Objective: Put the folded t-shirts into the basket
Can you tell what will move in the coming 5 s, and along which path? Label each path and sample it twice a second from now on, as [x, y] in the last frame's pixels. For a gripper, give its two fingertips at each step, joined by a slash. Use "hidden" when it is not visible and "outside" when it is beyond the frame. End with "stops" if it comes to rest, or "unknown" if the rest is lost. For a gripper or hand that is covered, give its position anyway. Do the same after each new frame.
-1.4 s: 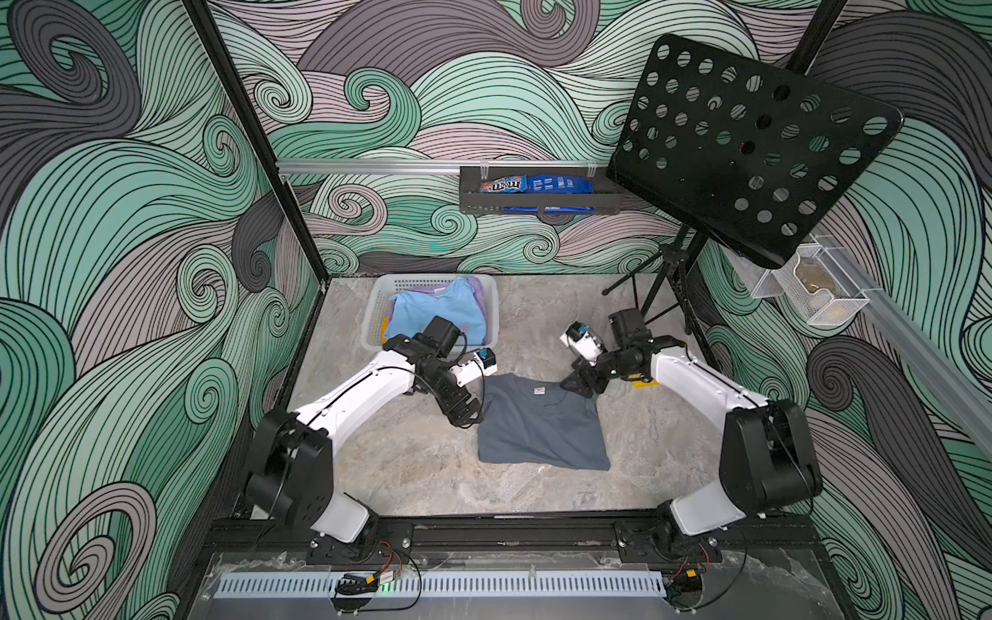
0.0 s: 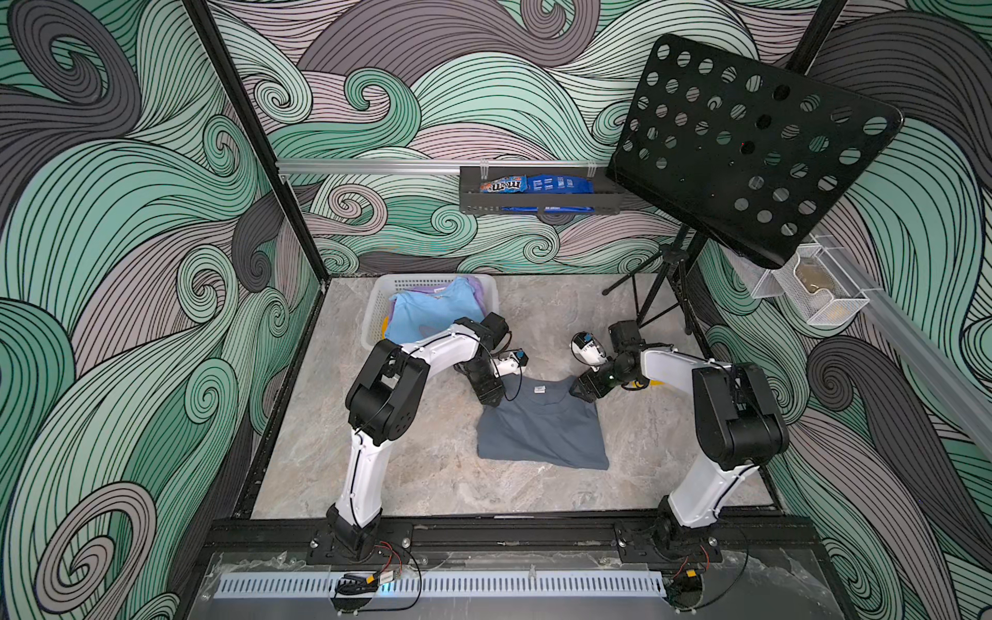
grey folded t-shirt: [541, 422] [541, 422] [541, 422] [533, 422] [523, 385] [504, 353] [473, 328] [442, 303] [429, 299] [428, 308] [429, 309]
robot's left gripper: [487, 389]/[496, 405] [492, 400]/[495, 403] [490, 404]/[493, 407] [483, 402]/[486, 404] [473, 376]/[476, 378] [448, 336]/[451, 339] [398, 285]/[402, 288] [381, 283]/[385, 285] [377, 286]/[380, 288] [380, 295]/[383, 297] [382, 295]/[385, 297]
robot's right gripper: [571, 394]/[588, 380] [578, 397]/[596, 381] [573, 399]/[581, 390] [565, 390]/[567, 389] [559, 358]/[560, 356] [539, 313]/[540, 310] [495, 267]/[497, 265] [466, 262]/[468, 260] [454, 276]/[456, 274] [457, 295]/[459, 294] [463, 283]/[464, 282]

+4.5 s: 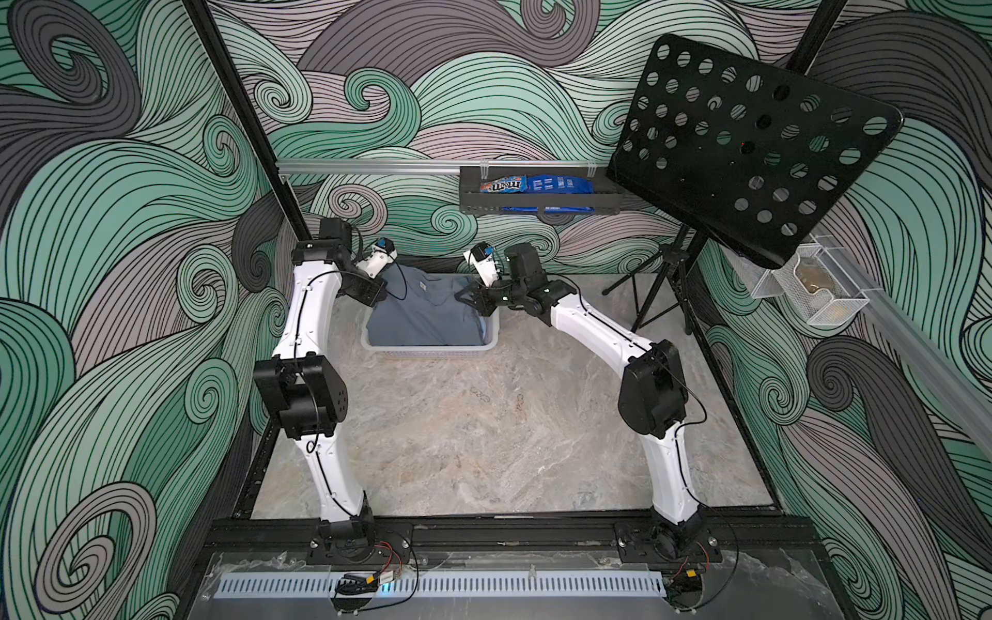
robot's left gripper: [380, 295]/[383, 297] [382, 295]/[385, 297] [386, 297]/[391, 300] [388, 294]/[401, 302] [382, 276]/[405, 286] [397, 290]/[414, 296] [399, 305]/[417, 310] [392, 291]/[417, 297] [375, 300]/[410, 310] [339, 368]/[381, 372] [362, 368]/[399, 369]
robot's right gripper: [457, 295]/[459, 294] [463, 283]/[464, 282] [466, 280]/[468, 278] [475, 283]/[486, 275] [481, 268]/[498, 254] [451, 291]/[463, 277] [456, 303]/[468, 291] [460, 293]/[478, 274] [512, 298]/[537, 269] [617, 344]/[656, 327] [614, 361]/[650, 356]

